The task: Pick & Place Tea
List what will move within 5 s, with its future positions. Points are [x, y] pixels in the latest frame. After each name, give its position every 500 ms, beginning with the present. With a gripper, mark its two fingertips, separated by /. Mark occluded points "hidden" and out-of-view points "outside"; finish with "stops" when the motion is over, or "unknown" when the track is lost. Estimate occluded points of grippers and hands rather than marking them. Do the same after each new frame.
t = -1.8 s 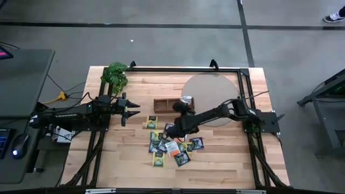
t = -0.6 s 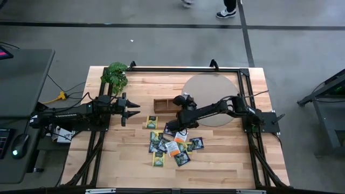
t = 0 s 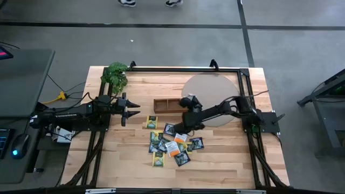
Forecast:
white and orange tea packet: [182, 115] [185, 107] [187, 102] stops
robot's right gripper: [195, 96]/[195, 96] [197, 99]/[197, 99] [192, 101]/[192, 101] [191, 97]/[191, 97] [189, 96]/[189, 96] [189, 96]/[189, 96] [189, 96]/[189, 96] [189, 96]/[188, 96] [192, 94]/[188, 94] [194, 91]/[193, 89] [189, 102]/[191, 99]

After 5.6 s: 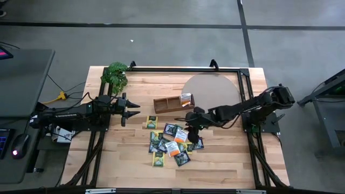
white and orange tea packet: [181, 136] [181, 136] [181, 136] [181, 136] [181, 136] [180, 135] [181, 135] [184, 119] [185, 110] [186, 102] [186, 100]
robot's right gripper: [185, 130]/[186, 126] [187, 136]/[188, 132] [186, 133]/[187, 130] [186, 134]/[187, 128] [184, 136]/[186, 131] [186, 133]/[186, 132] [187, 128]/[187, 128] [189, 114]/[189, 114] [190, 107]/[190, 107] [192, 101]/[192, 101] [193, 97]/[193, 97]

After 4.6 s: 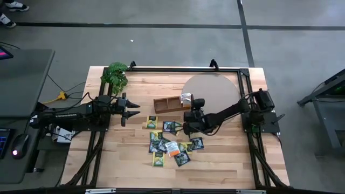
robot's right gripper: [192, 99]/[192, 99] [192, 97]/[192, 97] [191, 96]/[191, 96] [189, 98]/[189, 98] [190, 99]/[191, 98] [190, 99]/[191, 98] [190, 100]/[191, 96] [190, 99]/[191, 95] [188, 108]/[190, 103] [190, 134]/[190, 129] [191, 146]/[191, 141]

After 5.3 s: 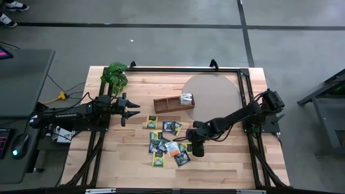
white and orange tea packet: [172, 149] [172, 149] [172, 149] [172, 149] [172, 151] [170, 154] [169, 157] stops
dark tea packet: [182, 158] [182, 158] [182, 158] [182, 159] [181, 160] [180, 165] [181, 167] stops
yellow and green tea packet: [185, 148] [185, 148] [185, 148] [185, 148] [184, 149] [182, 153] [181, 155] [181, 154] [181, 150] stops
robot's right gripper: [191, 145]/[191, 141] [191, 146]/[191, 139] [191, 148]/[192, 140] [190, 146]/[191, 141] [186, 147]/[187, 143] [184, 150]/[185, 147] [183, 150]/[184, 148] [182, 146]/[182, 146] [180, 139]/[180, 139] [181, 142]/[181, 142] [181, 142]/[181, 139]

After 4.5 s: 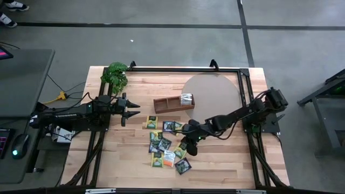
robot's left gripper: [140, 107]/[140, 112] [140, 107]/[140, 112] [140, 107]/[140, 112] [140, 104]/[141, 108] [139, 101]/[140, 105] [140, 102]/[140, 106] [143, 106]/[143, 111] [153, 117]/[153, 122] [170, 138]/[170, 141] [174, 150]/[174, 150] [184, 156]/[184, 157]
robot's right gripper: [181, 142]/[181, 142] [181, 142]/[181, 139] [181, 142]/[181, 140] [181, 142]/[181, 139] [181, 142]/[181, 139] [181, 142]/[181, 139] [184, 140]/[184, 137] [187, 137]/[187, 134] [194, 132]/[194, 129] [195, 131]/[195, 128] [195, 143]/[196, 140]

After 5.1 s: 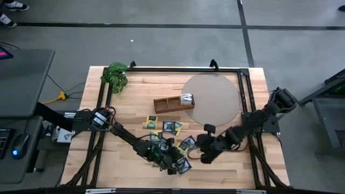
yellow and green tea packet: [181, 150] [181, 149] [181, 149] [182, 149] [182, 149] [182, 149] [182, 150] [182, 151] [182, 151] [183, 150] [183, 139]
robot's left gripper: [184, 155]/[184, 156] [180, 154]/[180, 155] [179, 153]/[179, 154] [180, 154]/[180, 155] [180, 154]/[180, 155] [180, 155]/[180, 155] [180, 155]/[180, 155] [180, 155]/[180, 156] [179, 156]/[179, 156] [178, 150]/[178, 150] [169, 143]/[169, 143]
robot's right gripper: [196, 145]/[196, 142] [195, 151]/[196, 147] [190, 150]/[191, 147] [187, 150]/[189, 142] [185, 149]/[188, 141] [181, 155]/[183, 147] [183, 153]/[184, 150] [183, 152]/[183, 152] [184, 152]/[184, 151] [184, 148]/[184, 148] [186, 139]/[186, 139]

